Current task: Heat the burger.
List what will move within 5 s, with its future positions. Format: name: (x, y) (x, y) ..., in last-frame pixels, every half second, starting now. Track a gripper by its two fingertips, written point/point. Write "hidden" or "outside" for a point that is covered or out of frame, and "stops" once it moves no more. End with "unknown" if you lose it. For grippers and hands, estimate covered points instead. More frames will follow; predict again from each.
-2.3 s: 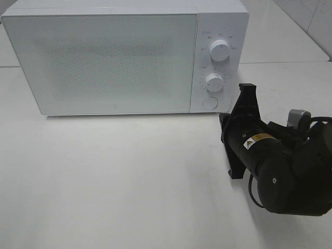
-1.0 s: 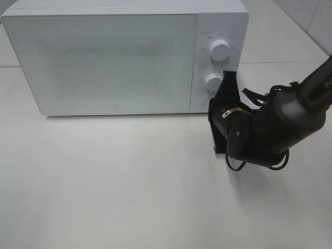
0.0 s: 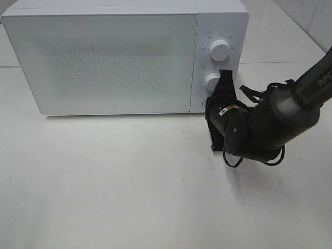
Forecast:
white microwave door: (107, 64) (107, 64) (107, 64) (93, 88) (72, 108) (66, 112) stops
right gripper: (210, 100)/(210, 104) (209, 100)/(208, 104) (209, 100)/(208, 103) (209, 100)/(208, 103) (209, 99)/(208, 103) (206, 103)/(206, 107) (199, 116)/(200, 119) (194, 137)/(196, 139) (213, 142)/(216, 143) (223, 134)/(227, 139) (226, 137)/(233, 139)

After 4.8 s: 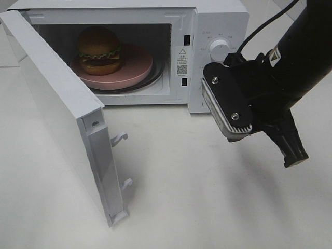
pink plate: (112, 67) (112, 67) (112, 67) (112, 67) (112, 67) (112, 67) (112, 67) (112, 67) (113, 69) (115, 72) (115, 74)
right gripper: (227, 136)/(232, 140) (224, 139)/(234, 137) (206, 136)/(219, 131) (173, 120)/(183, 116) (153, 104)/(161, 104) (139, 95)/(143, 102) (129, 88)/(133, 99) (126, 85)/(129, 96) (127, 86)/(129, 95) (128, 88)/(130, 95) (133, 89)/(135, 96)

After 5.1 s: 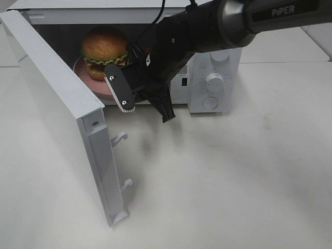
pink plate: (115, 74) (117, 78) (124, 84) (142, 97) (167, 109) (205, 119) (251, 129) hidden hidden hidden hidden
burger: (106, 54) (108, 57) (114, 63) (132, 75) (154, 84) (187, 90) (227, 96) hidden hidden hidden hidden
right gripper: (134, 90)/(136, 96) (139, 94)/(141, 101) (148, 104)/(150, 111) (169, 120)/(172, 127) (200, 138)/(203, 147) (238, 155)/(243, 165) (281, 172)/(288, 183) outside outside outside (331, 198)/(331, 206)

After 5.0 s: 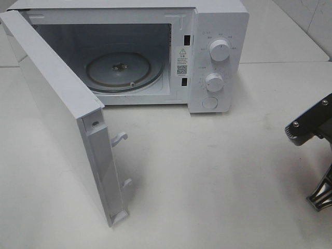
right gripper: (331, 198)/(331, 206) (323, 197)/(326, 205) (316, 200)/(313, 208) (310, 195)/(305, 205) (311, 198)/(311, 208) outside outside outside outside outside outside

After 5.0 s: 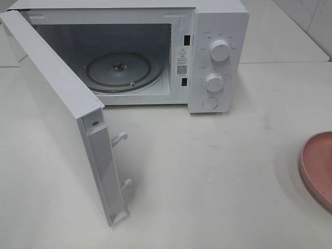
white microwave door: (66, 112) (66, 112) (66, 112) (66, 112) (66, 112) (66, 112) (66, 112) (66, 112) (83, 99) (101, 81) (107, 70)
left gripper: outside outside outside outside outside outside outside (28, 79)/(31, 84) (50, 79)/(53, 83) (82, 72)/(85, 76) (109, 61)/(112, 64)

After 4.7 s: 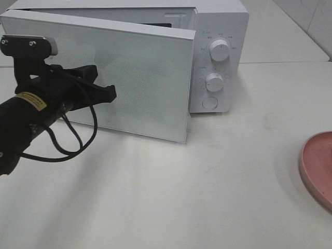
white microwave door: (105, 75) (107, 66) stops
left gripper: (93, 68)/(96, 72) (119, 57)/(122, 59) (130, 58)/(134, 60) (151, 79)/(153, 82) (161, 133)/(163, 138) (148, 167)/(150, 172) outside outside outside outside outside

